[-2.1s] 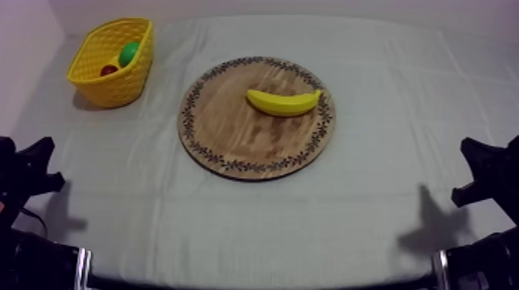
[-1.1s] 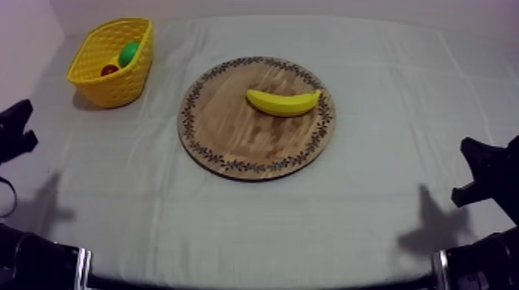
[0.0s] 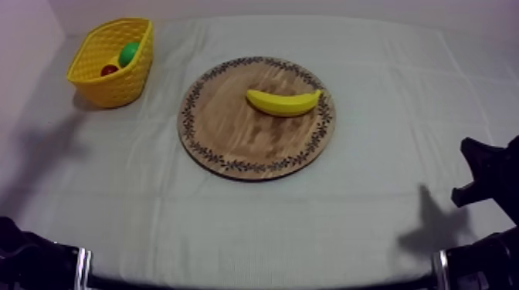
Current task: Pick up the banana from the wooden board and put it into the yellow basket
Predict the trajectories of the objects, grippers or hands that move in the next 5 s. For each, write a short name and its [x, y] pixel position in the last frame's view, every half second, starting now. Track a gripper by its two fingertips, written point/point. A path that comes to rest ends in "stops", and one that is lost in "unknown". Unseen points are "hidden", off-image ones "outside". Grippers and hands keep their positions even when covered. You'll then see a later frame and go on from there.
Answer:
yellow banana: [284, 104] [284, 104] [284, 104] [284, 104] [284, 104] [284, 104] [284, 104] [284, 104] [284, 104] [283, 101] [278, 86]
robot's left gripper: outside outside outside outside [276, 9]/[276, 9] [267, 13]/[274, 24] [242, 12]/[258, 57] [254, 44]/[267, 87] [265, 71]/[276, 109] [270, 82]/[279, 115] [274, 86]/[278, 103]

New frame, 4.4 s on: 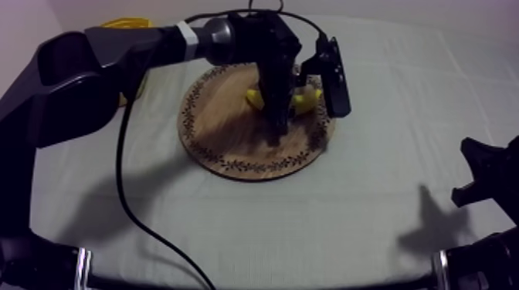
yellow banana: [284, 104] [279, 89] [264, 70] [208, 32] [143, 14] [93, 3] [101, 15] [104, 40] [111, 66] [117, 69] [118, 69]
robot's left gripper: [269, 80]/[279, 115] [274, 89]/[278, 106] [262, 65]/[268, 82] [202, 28]/[211, 46] outside/[131, 6] outside [96, 3]/outside [100, 36]/[116, 34] [92, 41]/[123, 38] [81, 29]/[114, 23] [69, 0]/outside

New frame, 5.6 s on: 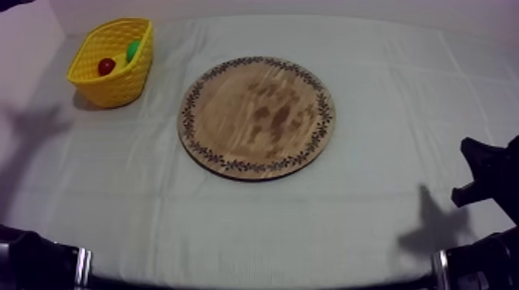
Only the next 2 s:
robot's left gripper: outside [3, 41]/[3, 41] [18, 102]/[18, 102] [40, 133]/[40, 133] [46, 139]/[46, 139]

